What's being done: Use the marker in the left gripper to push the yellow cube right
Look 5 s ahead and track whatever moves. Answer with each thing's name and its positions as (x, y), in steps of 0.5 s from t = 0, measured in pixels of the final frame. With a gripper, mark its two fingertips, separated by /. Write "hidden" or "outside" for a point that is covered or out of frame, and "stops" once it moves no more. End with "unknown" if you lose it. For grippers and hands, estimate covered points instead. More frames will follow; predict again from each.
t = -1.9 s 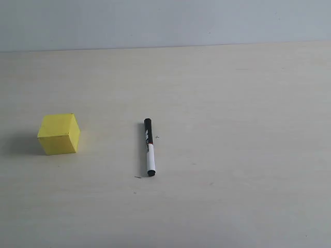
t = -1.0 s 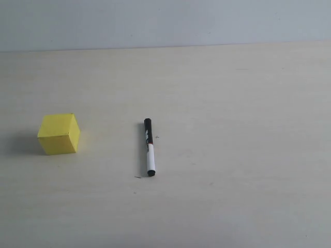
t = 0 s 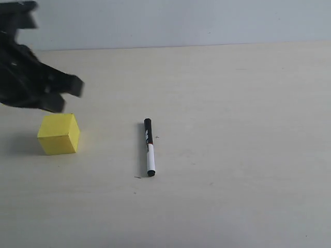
black and white marker: (149, 147) (149, 147) (149, 147) (149, 146) (149, 142) (107, 84) hidden (2, 128) (6, 137) (31, 132) (72, 128)
yellow cube: (59, 134) (59, 134) (59, 134) (59, 134) (59, 134) (59, 134) (59, 134) (59, 134) (67, 134) (102, 132) (130, 131)
robot's left gripper: (53, 107)/(54, 107) (146, 141)/(150, 142) (145, 157)/(164, 159) (143, 162)/(162, 163) (145, 164)/(155, 166) (53, 89)/(66, 95) outside outside outside outside (55, 126)/(53, 135)

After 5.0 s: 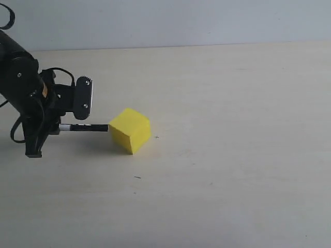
black and white marker: (72, 128) (59, 131) (88, 142) (87, 128) (104, 124) (119, 130) (107, 126) (114, 123) (128, 127) (128, 125) (131, 122)
yellow cube: (130, 131) (139, 130) (140, 129) (144, 129) (160, 128) (173, 127) (174, 126) (179, 124) (185, 124) (188, 124) (203, 123)
robot's left gripper: (55, 126)/(53, 135) (43, 130)/(41, 140) (72, 139)/(70, 149) (77, 128)/(76, 138) (69, 132)/(67, 142) (109, 134)/(107, 144) (94, 126)/(94, 136) (103, 124)/(103, 134) (119, 128)/(119, 138) (96, 127)/(96, 136) (147, 124)/(146, 134)

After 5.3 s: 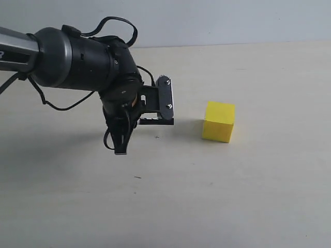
black and white marker: (139, 121) (184, 133) (183, 126) (182, 123) (174, 113) (152, 97) (141, 110) (147, 124) (151, 132) (155, 132) (158, 132)
yellow cube: (218, 122) (233, 124) (237, 122) stops
robot's left gripper: (126, 121)/(126, 130) (169, 129)/(168, 139) (161, 126)/(161, 136) (160, 123)/(161, 132) (160, 124)/(162, 133) (130, 101)/(140, 106) (129, 121)/(140, 122) (145, 145)/(155, 144) (146, 148)/(155, 147) (139, 148)/(163, 146) (144, 118)/(171, 118)

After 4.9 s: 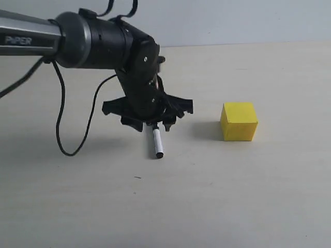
robot's left gripper: (142, 131)/(169, 131) (150, 77)/(151, 77) (96, 43)/(97, 44) outside outside outside outside outside outside outside outside

